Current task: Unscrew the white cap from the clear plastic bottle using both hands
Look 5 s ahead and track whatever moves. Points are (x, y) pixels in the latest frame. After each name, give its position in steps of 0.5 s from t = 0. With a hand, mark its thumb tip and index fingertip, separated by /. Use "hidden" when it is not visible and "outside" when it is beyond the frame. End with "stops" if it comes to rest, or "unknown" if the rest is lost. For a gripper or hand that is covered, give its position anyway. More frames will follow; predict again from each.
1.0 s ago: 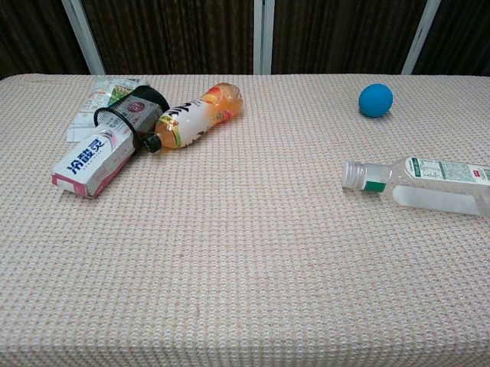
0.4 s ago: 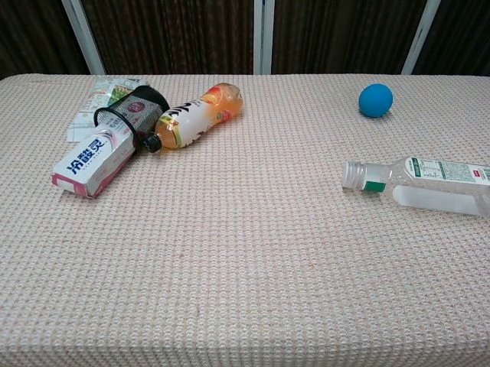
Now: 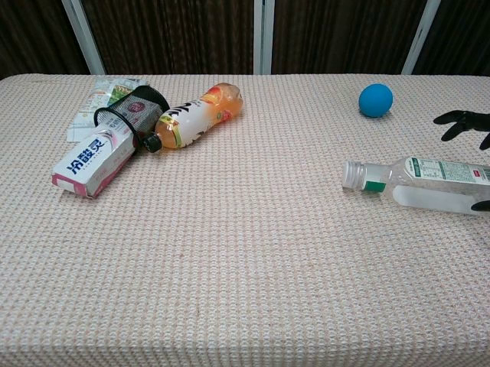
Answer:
clear plastic bottle: (434, 185) (430, 183) (344, 125) (217, 75) (181, 72) (185, 78) (189, 86) (186, 91) (187, 87) (186, 87) (185, 79)
white bottle cap: (349, 174) (345, 176) (251, 97) (106, 16) (70, 15) (76, 26) (83, 39) (80, 47) (80, 39) (79, 38) (75, 26)
left robot hand: outside outside outside outside (37, 56)/(42, 15) (60, 59)/(67, 20) (73, 58)/(81, 27) (77, 50)/(81, 35) (83, 56)/(80, 28) (89, 53)/(81, 28) (89, 57)/(78, 18)
right robot hand: (472, 207)/(434, 121) (454, 202)/(436, 164) (376, 151)/(358, 106) (259, 113)/(251, 85) (224, 109)/(220, 85) (226, 114)/(223, 89) (229, 119)/(226, 95) (226, 123)/(223, 98) (227, 121)/(225, 96) (226, 121)/(224, 96) (226, 114)/(224, 89)

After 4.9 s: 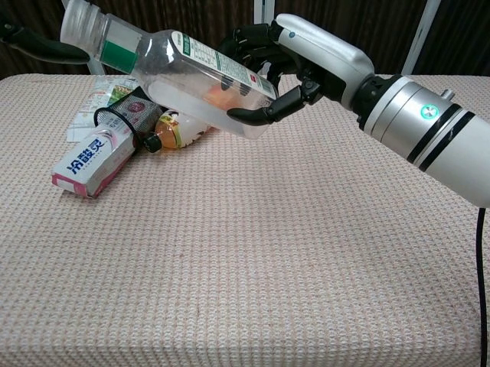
clear plastic bottle: (185, 77) (183, 86) (187, 80) (185, 87) (190, 81) (192, 77) (193, 74) (192, 70) (197, 68) (273, 92) (302, 125)
white bottle cap: (76, 23) (74, 36) (77, 28) (75, 38) (79, 31) (80, 24) (80, 18) (79, 12) (70, 4) (49, 64) (77, 182)
left robot hand: (90, 58)/(78, 15) (87, 52)/(78, 27) (83, 60)/(79, 18) (81, 51)/(78, 28) (78, 56)/(81, 19) (77, 60)/(80, 17) (77, 41)/(83, 8) (77, 33)/(82, 2) (70, 24)/(75, 0) (44, 81)/(59, 46) (70, 196)/(92, 171)
right robot hand: (227, 112)/(224, 88) (225, 120)/(222, 95) (228, 115)/(226, 91) (226, 122)/(223, 96) (231, 116)/(228, 91) (234, 114)/(230, 89) (236, 112)/(232, 87) (234, 109)/(231, 85) (238, 107)/(234, 83) (309, 117)/(300, 91) (335, 142)/(315, 107)

